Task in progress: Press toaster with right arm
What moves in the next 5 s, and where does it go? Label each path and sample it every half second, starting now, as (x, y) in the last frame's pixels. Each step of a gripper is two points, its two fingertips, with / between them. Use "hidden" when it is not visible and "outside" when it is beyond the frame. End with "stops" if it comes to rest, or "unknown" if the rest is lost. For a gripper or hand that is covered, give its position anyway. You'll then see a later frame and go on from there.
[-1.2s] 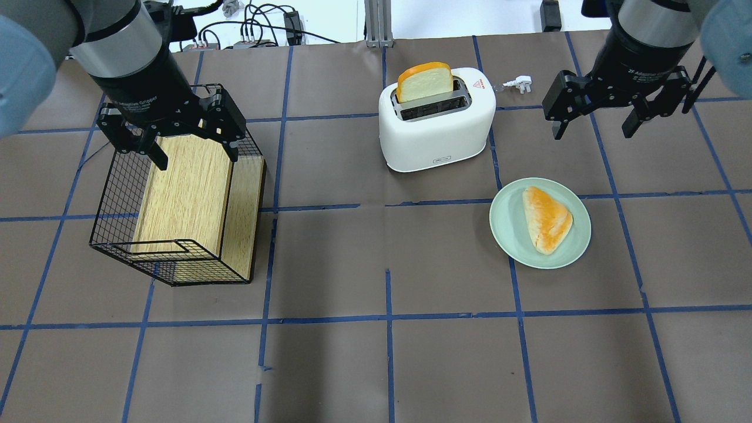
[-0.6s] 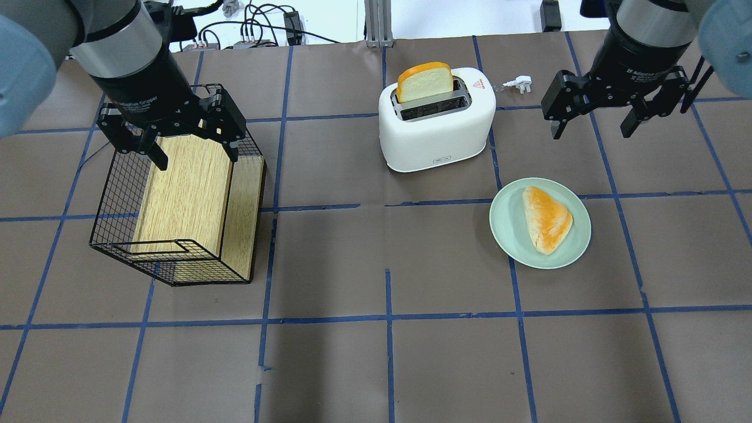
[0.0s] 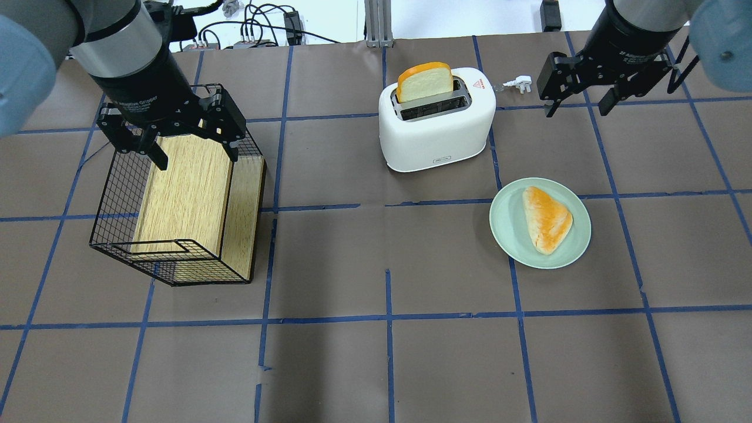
robot's right gripper: (547, 111)/(601, 110) (557, 73)/(561, 73) (545, 63)/(545, 63) (523, 66)/(524, 66) (516, 56)/(516, 56) (504, 75)/(505, 75) (503, 83)/(503, 83) (503, 82)/(503, 82) (502, 84)/(503, 85) (501, 88)/(501, 88) (500, 91)/(500, 91)

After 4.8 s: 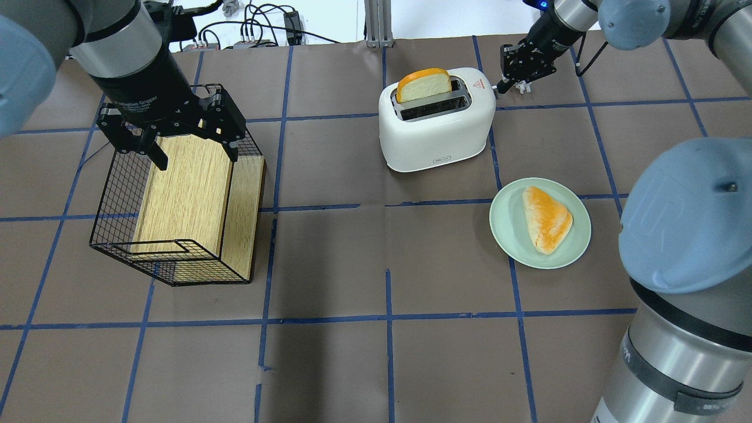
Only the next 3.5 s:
robot's right gripper: (500, 90)/(500, 90) (499, 95)/(500, 95) (498, 99)/(499, 100) (498, 100)/(498, 100) (517, 71)/(522, 71) (537, 43)/(574, 33) (527, 83)/(580, 71) (542, 131)/(602, 119)

